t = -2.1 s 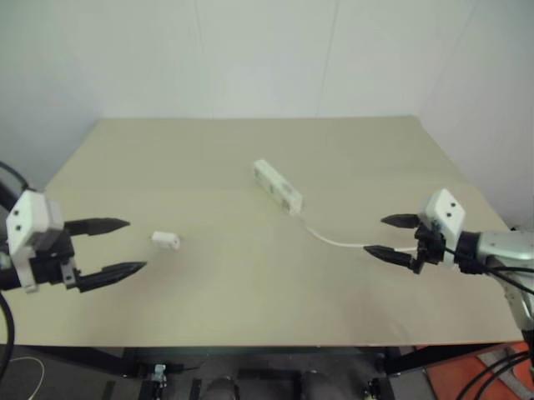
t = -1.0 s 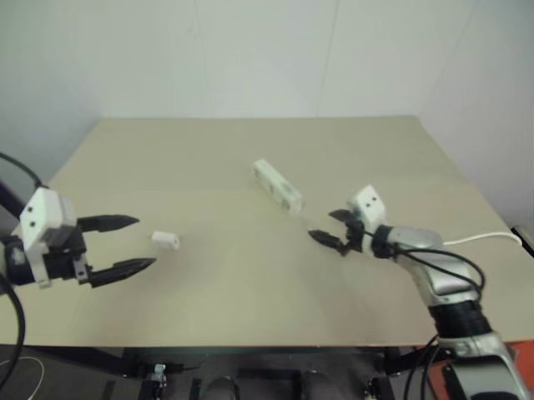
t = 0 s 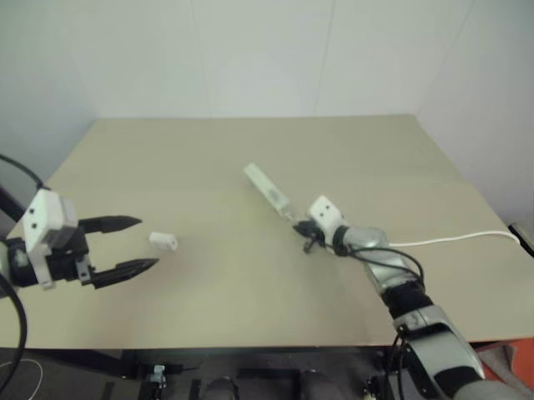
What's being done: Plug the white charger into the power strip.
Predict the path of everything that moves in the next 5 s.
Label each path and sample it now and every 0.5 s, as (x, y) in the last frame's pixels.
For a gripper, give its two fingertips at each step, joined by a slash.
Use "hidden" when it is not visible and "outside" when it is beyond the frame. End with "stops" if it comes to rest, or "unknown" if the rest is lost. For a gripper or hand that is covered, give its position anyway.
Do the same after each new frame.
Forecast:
white power strip with blue sockets: (268, 189) (247, 231) (240, 252) (240, 252) (241, 252) (239, 256) (234, 258) (232, 262) (233, 273) (232, 277) (233, 277)
left gripper: (143, 221)/(159, 260) (145, 222)/(162, 261) (148, 223)/(164, 262) (150, 223)/(165, 262) (151, 224)/(166, 264) (152, 225)/(168, 264) (154, 226)/(168, 265) (154, 223)/(167, 263) (156, 206)/(165, 245) (165, 194)/(166, 228) (162, 217)/(156, 249)
right gripper: (298, 223)/(292, 227) (294, 235)/(292, 250) (292, 240)/(289, 265) (283, 238)/(272, 269) (264, 241)/(252, 269) (260, 245)/(248, 273) (255, 247)/(244, 276) (254, 250)/(245, 279) (254, 257)/(249, 288) (252, 260)/(249, 293) (253, 260)/(250, 293)

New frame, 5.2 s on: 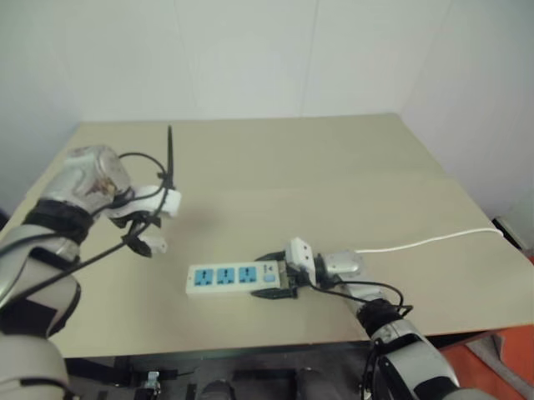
white charger: (153, 245) (153, 245) (153, 245) (153, 245) (182, 207) (211, 196) (229, 212) (239, 225) (248, 232) (247, 243) (246, 251)
white power strip with blue sockets: (233, 277) (233, 277) (233, 277) (233, 277) (233, 277) (231, 275) (233, 269) stops
left gripper: (161, 227)/(152, 257) (163, 236)/(157, 262) (164, 239)/(159, 266) (162, 244)/(160, 259) (193, 203)/(192, 217) (223, 185)/(224, 199) (242, 199)/(242, 213) (252, 210)/(251, 225) (262, 218)/(260, 232) (260, 229)/(259, 243) (258, 238)/(257, 251)
right gripper: (254, 260)/(250, 293) (254, 261)/(250, 294) (254, 261)/(250, 294) (254, 261)/(249, 294) (254, 261)/(249, 294) (253, 258)/(248, 290) (254, 252)/(249, 283) stops

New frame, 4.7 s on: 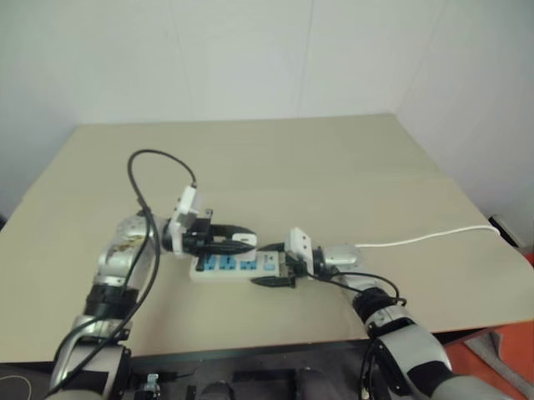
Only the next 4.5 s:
white charger: (244, 248) (248, 253) (251, 256) (250, 257) stops
left gripper: (257, 234)/(255, 248) (259, 241)/(259, 253) (263, 243)/(262, 256) (261, 245)/(261, 257) (260, 247)/(260, 259) (261, 248)/(261, 261) (259, 250)/(259, 263) (250, 250)/(255, 274) (237, 227)/(237, 260) (216, 213)/(219, 246)
right gripper: (255, 250)/(249, 281) (255, 250)/(249, 281) (255, 250)/(250, 281) (255, 250)/(250, 281) (255, 250)/(250, 281) (257, 250)/(251, 280) (258, 251)/(252, 281) (258, 251)/(252, 281) (258, 250)/(251, 283) (264, 250)/(262, 282)

